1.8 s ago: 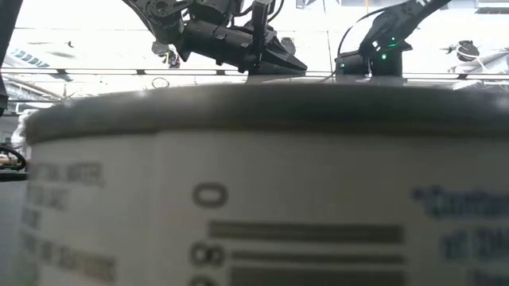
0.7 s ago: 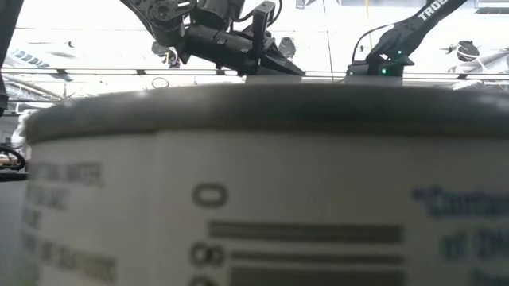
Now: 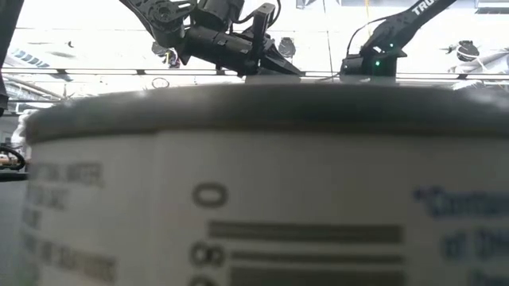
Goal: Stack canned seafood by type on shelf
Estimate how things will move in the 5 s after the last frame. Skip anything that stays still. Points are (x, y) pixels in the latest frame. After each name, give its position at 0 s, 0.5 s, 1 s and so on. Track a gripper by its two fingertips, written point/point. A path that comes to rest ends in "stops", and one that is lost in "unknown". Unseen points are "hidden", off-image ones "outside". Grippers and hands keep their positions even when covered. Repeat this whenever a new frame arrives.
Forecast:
robot's left gripper: (300, 81)/(302, 76) (300, 81)/(302, 76) (300, 81)/(302, 76) (300, 81)/(302, 77) (300, 81)/(302, 76) (303, 74)/(304, 69) (304, 71)/(305, 66) (304, 70)/(305, 65) (305, 71)/(306, 66) stops
robot's right gripper: (381, 143)/(381, 143) (383, 148)/(383, 148) (385, 153)/(385, 153) (382, 153)/(382, 153) (374, 128)/(374, 128) (371, 83)/(371, 83) (417, 63)/(417, 63) outside outside outside outside

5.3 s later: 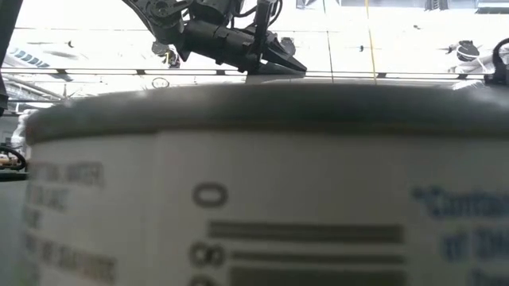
robot's right gripper: outside outside outside outside outside outside (507, 156)/outside (483, 170)/(507, 177) (486, 172)/(487, 172) (453, 134)/(454, 134) (478, 147)/(478, 147)

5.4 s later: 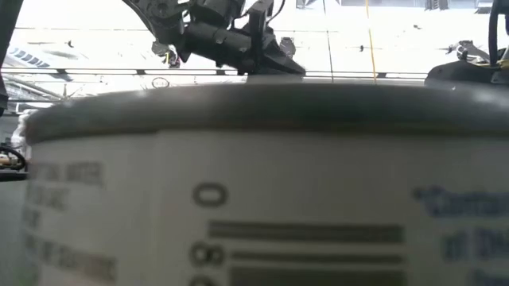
robot's left gripper: (304, 76)/(305, 71) (394, 48)/(396, 47) (432, 145)/(433, 149) (439, 160)/(439, 179) (443, 166)/(441, 182) (440, 176)/(440, 177) (463, 135)/(463, 135) (438, 125)/(438, 126) (406, 125)/(406, 125) (393, 113)/(393, 113) (391, 113)/(391, 113)
robot's right gripper: (472, 161)/(487, 166) (459, 115)/(482, 127) (468, 76)/(489, 85) (468, 76)/(490, 84) (467, 75)/(489, 84) (467, 74)/(489, 83) (469, 76)/(490, 85) (457, 74)/(476, 83) (439, 70)/(456, 80) stops

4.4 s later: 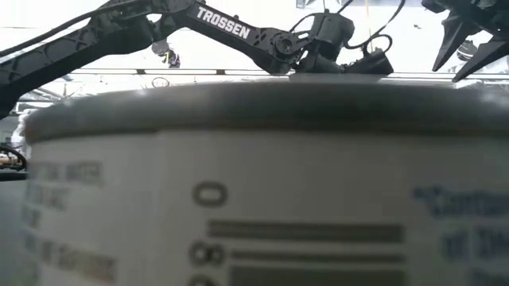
robot's left gripper: (392, 115)/(392, 115) (387, 114)/(387, 114) (398, 134)/(398, 134) (403, 141)/(403, 141) (404, 133)/(406, 136) (360, 71)/(361, 71) (271, 3)/(271, 3) (260, 33)/(260, 33) (233, 36)/(233, 36) (233, 36)/(233, 36) (247, 13)/(248, 13)
robot's right gripper: (436, 72)/(454, 82) (436, 72)/(453, 82) (435, 71)/(452, 81) (433, 70)/(451, 80) (433, 69)/(450, 80) (426, 70)/(439, 78) (381, 82)/(381, 82) (385, 129)/(385, 129) (387, 148)/(387, 148) (396, 148)/(396, 148) (389, 117)/(389, 117)

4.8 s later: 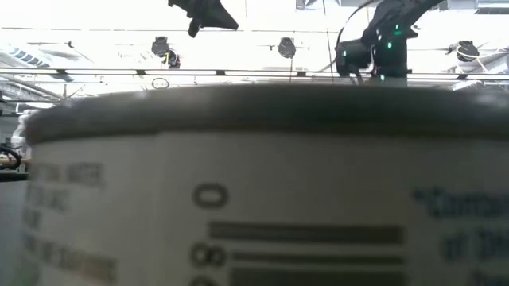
robot's left gripper: (239, 28)/(239, 28) (280, 3)/(280, 2) (367, 51)/(370, 47) (389, 140)/(388, 155) (375, 163)/(373, 178) (375, 168)/(374, 175) (379, 162)/(379, 163) (385, 114)/(385, 114) (385, 104)/(385, 104) (396, 116)/(396, 116) (395, 120)/(395, 120)
robot's right gripper: (394, 141)/(394, 141) (395, 77)/(395, 77) (406, 49)/(406, 49) stops

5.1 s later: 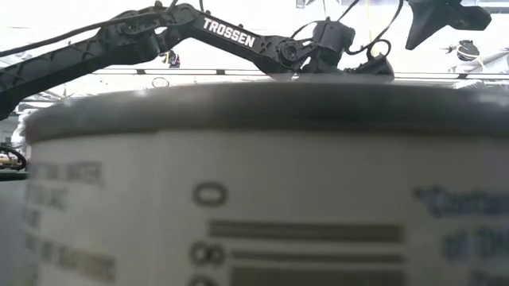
robot's left gripper: (398, 114)/(398, 114) (400, 119)/(400, 119) (400, 122)/(401, 122) (398, 109)/(399, 112) (354, 55)/(356, 56) (251, 24)/(251, 23) outside outside outside outside outside
robot's right gripper: (409, 51)/(409, 51) (409, 51)/(409, 51) (409, 51)/(409, 51) (410, 51)/(410, 51) (413, 46)/(413, 46) (391, 17)/(391, 17) outside outside outside outside outside

